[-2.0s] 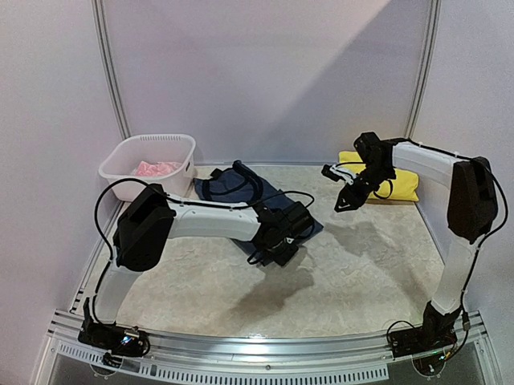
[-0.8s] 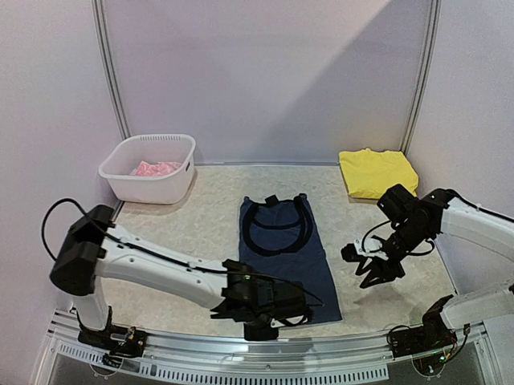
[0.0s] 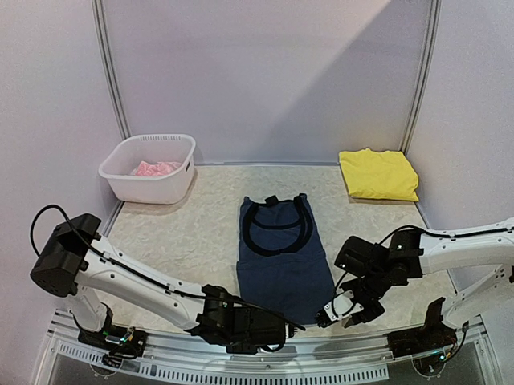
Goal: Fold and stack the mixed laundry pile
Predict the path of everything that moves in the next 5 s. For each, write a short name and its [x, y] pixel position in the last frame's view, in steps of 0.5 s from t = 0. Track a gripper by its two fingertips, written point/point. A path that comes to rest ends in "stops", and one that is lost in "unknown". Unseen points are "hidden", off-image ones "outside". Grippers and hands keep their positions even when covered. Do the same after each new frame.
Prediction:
navy tank top: [286, 263] [286, 255] [285, 246] [286, 236] [281, 221] [279, 214] [279, 214] [279, 214] [284, 211] [296, 204] [310, 195]
robot's left gripper: [253, 324]/[253, 336] [253, 329]/[253, 329] [249, 311]/[249, 311] [242, 235]/[242, 235] [243, 200]/[243, 200] [235, 185]/[244, 193] [245, 184]/[258, 188] [258, 216]/[268, 217] [259, 217]/[268, 217] [252, 216]/[263, 218] [238, 204]/[249, 206]
robot's right gripper: [346, 327]/[338, 315] [339, 323]/[334, 313] [337, 299]/[337, 298] [331, 224]/[331, 222] [310, 185]/[311, 184] [304, 183]/[310, 174] [318, 190]/[328, 188] [307, 202]/[318, 204] [292, 205]/[301, 208] [298, 211]/[300, 211] [324, 173]/[325, 172]

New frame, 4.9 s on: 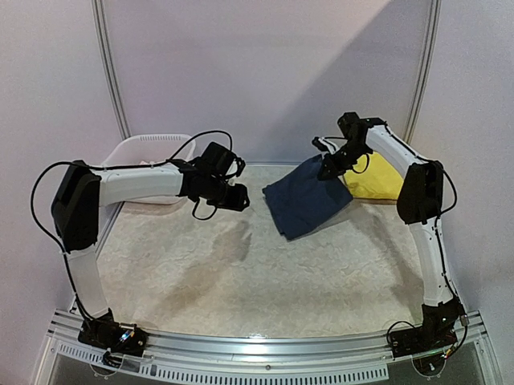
navy tank top: [307, 197] [330, 177] [352, 163] [365, 160] [376, 157] [378, 163] stops
robot's left gripper: [238, 203]/[249, 205] [239, 211]/[251, 213] [242, 216]/[253, 219] [246, 223]/[258, 226] [250, 228]/[261, 231] [251, 230]/[262, 233] [237, 217]/[250, 223] [201, 133]/[221, 135] [166, 134]/[182, 135] [154, 155]/[168, 156] [148, 178]/[162, 177]
robot's right gripper: [320, 179]/[321, 179] [343, 158]/[344, 157] [362, 145]/[364, 145] [383, 147]/[385, 146] [393, 143]/[394, 142] [400, 152]/[402, 150] [394, 148]/[411, 140] [378, 187]/[394, 183] [366, 212]/[379, 200] [363, 217]/[375, 206] [360, 225]/[371, 215]

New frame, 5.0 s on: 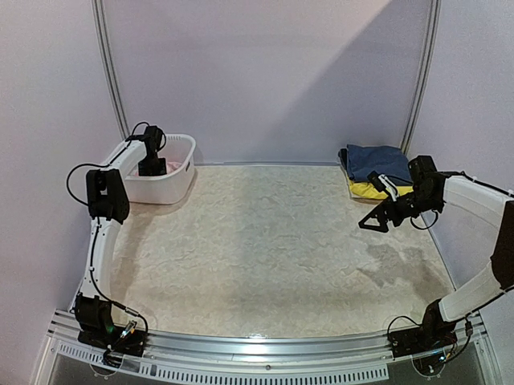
pink patterned shorts: [156, 172] [152, 159] [151, 146] [192, 141] [270, 175] [280, 230] [281, 245] [281, 245] [289, 249] [320, 257] [331, 260]
robot's left gripper: [148, 179]/[161, 178] [156, 179]/[156, 179] [136, 88]/[136, 88] [197, 48]/[197, 48] [251, 46]/[251, 46] [263, 156]/[273, 157] [231, 215]/[244, 216] [218, 247]/[233, 247] [218, 244]/[233, 245] [219, 239]/[234, 240] [225, 242]/[240, 243]
robot's right gripper: [360, 225]/[371, 215] [359, 226]/[370, 216] [360, 227]/[370, 217] [361, 226]/[370, 216] [363, 224]/[373, 212] [369, 220]/[378, 204] [331, 228]/[340, 208] [306, 236]/[317, 230] [326, 235]/[326, 235] [410, 264]/[412, 262] [394, 227]/[400, 218]

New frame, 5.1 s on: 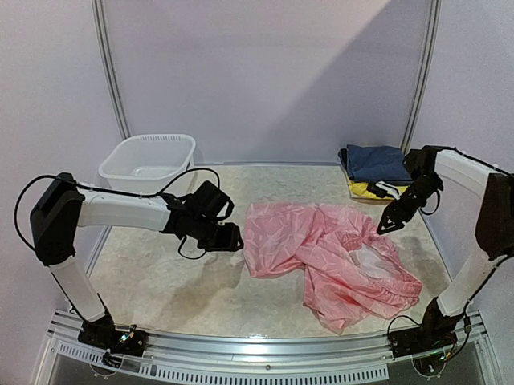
pink patterned shorts: [331, 260] [331, 260] [331, 260] [336, 253] [337, 256] [336, 258] [336, 258] [335, 256] [327, 232] [304, 199] [278, 165]
robot's left gripper: [229, 246]/[243, 246] [235, 250]/[249, 250] [235, 250]/[249, 250] [230, 234]/[244, 237] [234, 212]/[248, 214] [254, 209]/[264, 209] [262, 211]/[268, 210] [268, 211]/[268, 211] [240, 149]/[240, 149] [203, 130]/[203, 130] [166, 65]/[166, 65]
robot's right gripper: [379, 232]/[385, 226] [353, 244]/[361, 236] [355, 242]/[359, 238] [377, 203]/[377, 202] [390, 212]/[390, 211] [385, 225]/[386, 224] [385, 228]/[386, 226] [386, 230]/[387, 229] [393, 200]/[393, 199] [395, 169]/[395, 167] [404, 117]/[404, 114]

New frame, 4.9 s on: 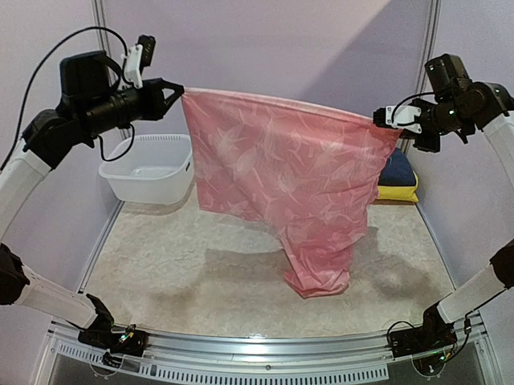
pink patterned shorts: [288, 175] [249, 137] [243, 142] [250, 174] [274, 220] [280, 225] [279, 228] [279, 228] [282, 227] [285, 225] [288, 223]
robot's left gripper: [181, 89]/[181, 89] [123, 26]/[123, 26] outside [129, 57]/[129, 57] [210, 136]/[210, 136] [210, 144]/[221, 146] [208, 207]/[219, 210] [211, 259]/[222, 262] [221, 276]/[233, 282] [248, 286]/[248, 287] [235, 158]/[243, 159]
robot's right gripper: [402, 137]/[402, 135] [380, 89]/[380, 86] [375, 69]/[376, 66] [377, 140]/[377, 137] [374, 191]/[374, 189] [352, 188]/[360, 177] [368, 217]/[374, 204] [359, 229]/[363, 225] [377, 243]/[378, 243] [377, 251]/[378, 251] [377, 232]/[378, 232]

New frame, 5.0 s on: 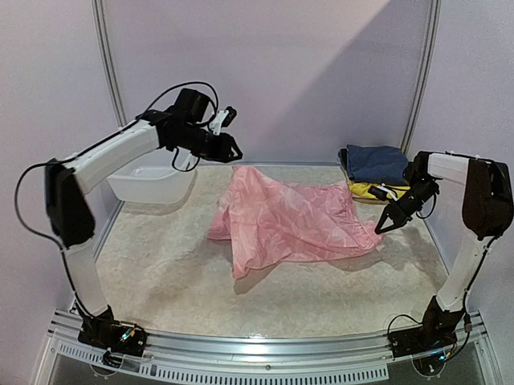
pink patterned shorts: [288, 223] [289, 228] [289, 228] [289, 228] [289, 228] [288, 228] [288, 231] [290, 249] [292, 257] stops
robot's left gripper: [235, 158]/[243, 159] [230, 225]/[242, 232] [218, 228]/[231, 229] [225, 232]/[237, 232] [239, 232]/[241, 232] [234, 217]/[234, 217] [213, 231]/[213, 231] [205, 295]/[206, 295] [217, 247]/[229, 251] [241, 238]/[250, 240] [230, 277]/[238, 278]
robot's right gripper: [377, 232]/[378, 232] [389, 236]/[393, 232] [386, 252]/[390, 244] [375, 254]/[379, 249] [374, 258]/[374, 257] [375, 255]/[376, 255] [381, 255]/[381, 255] [393, 282]/[393, 280] [402, 244]/[404, 236] [377, 220]/[382, 218] [366, 232]/[371, 229]

